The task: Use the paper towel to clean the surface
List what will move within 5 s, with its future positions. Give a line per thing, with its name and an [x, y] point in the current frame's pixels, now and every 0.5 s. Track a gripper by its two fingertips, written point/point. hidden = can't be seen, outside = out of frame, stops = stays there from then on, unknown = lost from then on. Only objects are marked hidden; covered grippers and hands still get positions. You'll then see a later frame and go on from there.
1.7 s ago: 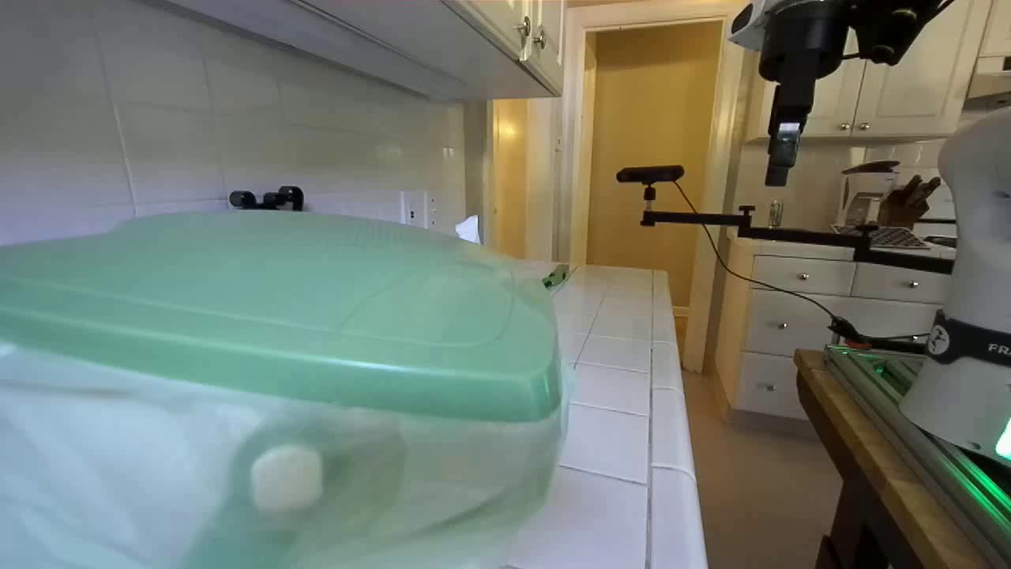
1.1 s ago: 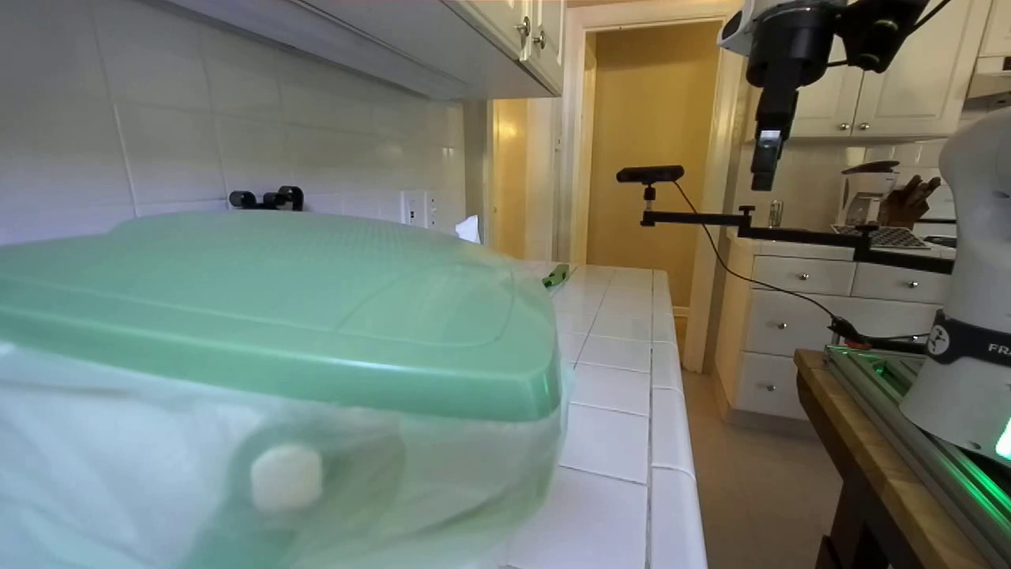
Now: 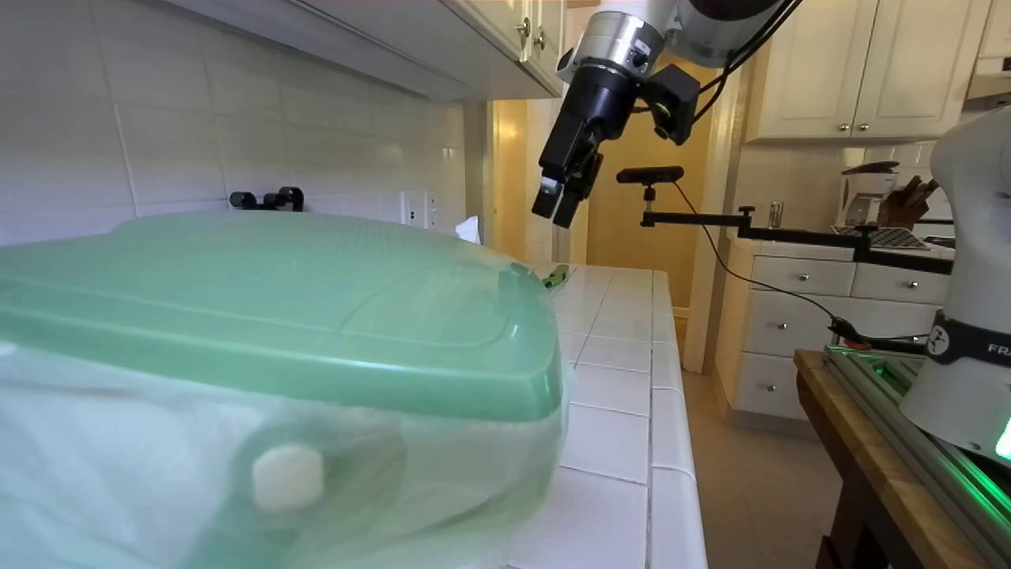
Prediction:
gripper: [559, 225]/[542, 217] [546, 248]/[525, 245] [470, 263]/[440, 262] [429, 290]/[395, 294] [413, 323]/[384, 340] [400, 326]/[378, 353] [398, 338]/[379, 369] [405, 356]/[379, 381] [405, 357]/[378, 381] [410, 359]/[384, 383] [400, 366]/[372, 392]

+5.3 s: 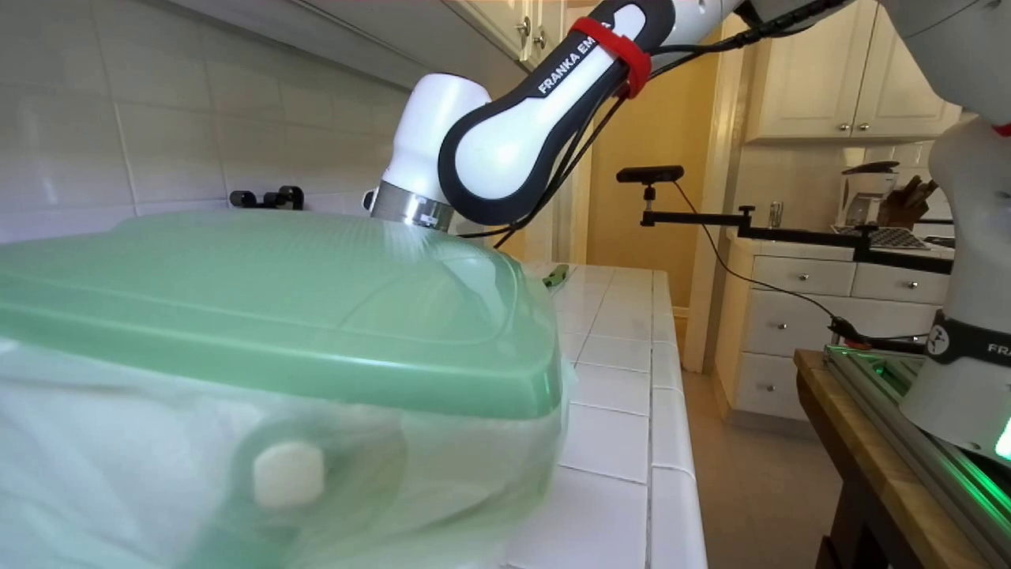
white paper towel: hidden hidden hidden hidden hidden hidden hidden hidden [585, 315] [580, 332] [562, 327]
gripper: [381, 350]/[351, 373] [374, 371]/[362, 382] [361, 382]/[361, 382] [356, 352]/[355, 352] [384, 329]/[384, 330] [433, 338]/[433, 338] [505, 282]/[504, 282] [566, 266]/[566, 266] [586, 291]/[586, 291] [564, 328]/[564, 328] [542, 327]/[541, 327]

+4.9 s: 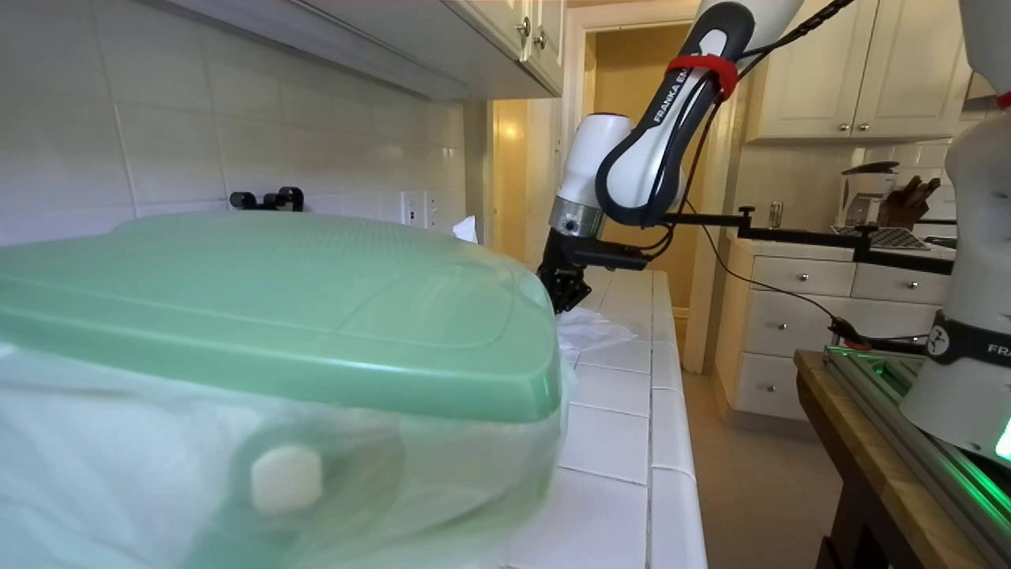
white paper towel: [566, 329] [556, 325] [578, 337] [585, 328] [588, 328] [588, 332] [585, 335] [580, 337] [578, 334] [578, 325] [547, 311]
gripper: [545, 329]/[544, 329] [532, 328]/[532, 328] [561, 340]/[560, 340] [579, 327]/[579, 327] [551, 330]/[551, 330] [553, 340]/[553, 340] [575, 330]/[575, 330] [558, 336]/[558, 336] [565, 342]/[565, 342] [574, 329]/[573, 329] [535, 292]/[535, 292]

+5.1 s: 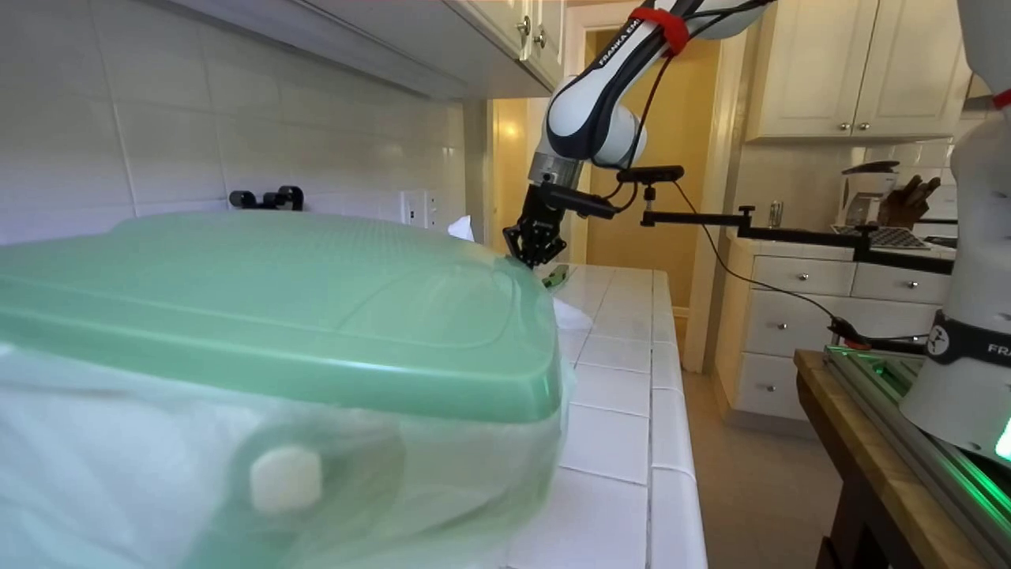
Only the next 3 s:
white paper towel: [534, 307] [501, 296] hidden hidden hidden hidden hidden
gripper: [524, 282]/[524, 282] [489, 277]/[489, 277] [464, 283]/[464, 283] [448, 292]/[446, 291] [453, 282]/[429, 281] [493, 269]/[455, 269] [537, 236]/[501, 242]

